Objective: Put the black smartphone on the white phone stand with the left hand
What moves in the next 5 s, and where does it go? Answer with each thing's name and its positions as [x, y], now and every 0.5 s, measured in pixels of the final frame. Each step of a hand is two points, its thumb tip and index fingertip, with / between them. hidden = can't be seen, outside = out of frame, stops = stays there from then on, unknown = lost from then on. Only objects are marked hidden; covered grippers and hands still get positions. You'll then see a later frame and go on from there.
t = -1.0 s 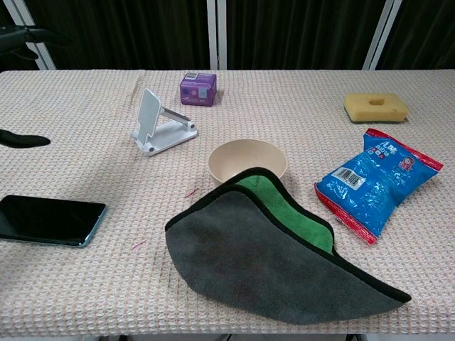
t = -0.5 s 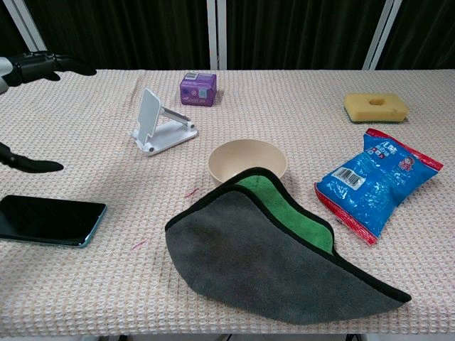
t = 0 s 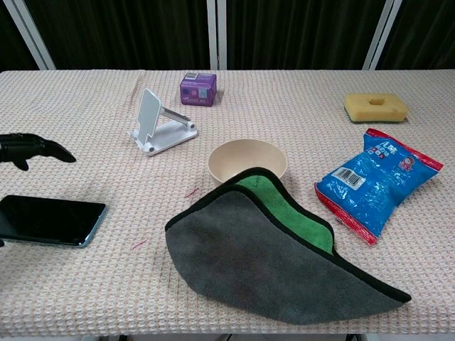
black smartphone: [45, 221] [45, 221] [47, 217] [46, 217] [54, 196] [60, 175] [58, 124] [77, 68] [124, 82] [132, 83] [141, 90]
left robot hand: [3, 244]/[75, 161] [38, 254]/[87, 193] [50, 242]/[80, 198] [47, 242]/[79, 197] [48, 223]/[81, 177] [56, 200]/[87, 155] [63, 145]/[81, 102] [90, 86]/[91, 63] [139, 92]/[128, 65] [149, 92]/[135, 67] [158, 98]/[141, 72]

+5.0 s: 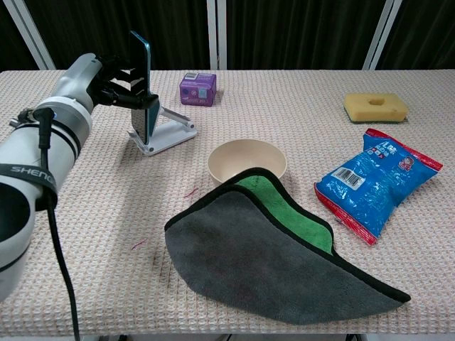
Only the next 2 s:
black smartphone: [141, 90] [144, 99] [146, 101] stops
left robot hand: [158, 98]/[141, 72] [160, 107]/[144, 78] [164, 109]/[148, 80] [168, 112]/[148, 67] [158, 97]/[132, 44]

